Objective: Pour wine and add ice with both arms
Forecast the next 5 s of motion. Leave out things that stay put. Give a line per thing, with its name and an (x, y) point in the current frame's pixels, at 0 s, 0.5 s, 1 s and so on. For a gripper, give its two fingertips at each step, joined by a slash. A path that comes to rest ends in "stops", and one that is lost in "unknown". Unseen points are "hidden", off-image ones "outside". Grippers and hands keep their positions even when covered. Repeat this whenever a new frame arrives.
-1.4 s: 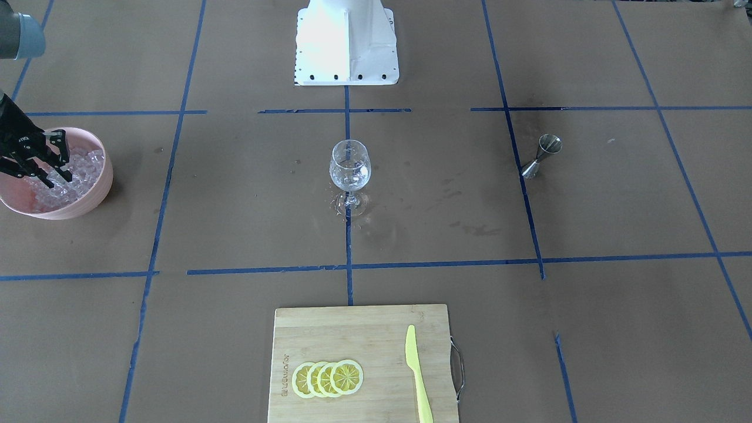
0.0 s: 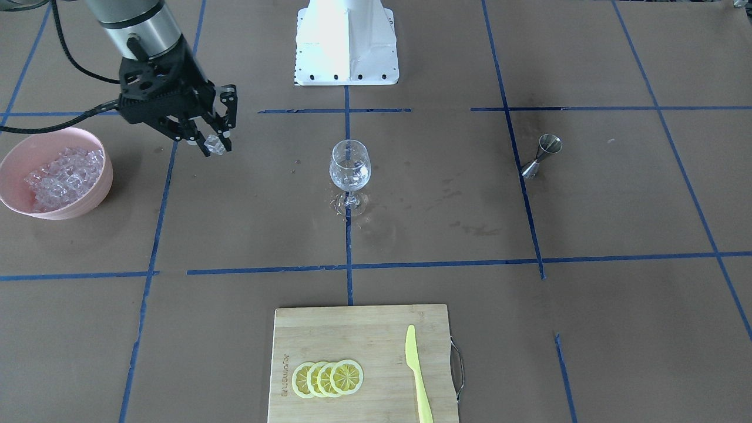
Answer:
clear ice cube: (215, 145) (263, 144) (310, 144) (351, 146) (350, 167) (350, 174) stops
robot's right gripper: (226, 148)/(208, 153) (294, 147)/(277, 150) (348, 146)/(331, 148) (360, 147)/(343, 149) (370, 141)/(336, 145) (354, 142)/(303, 147) (241, 173)/(185, 182) (67, 195)/(4, 214) outside outside outside

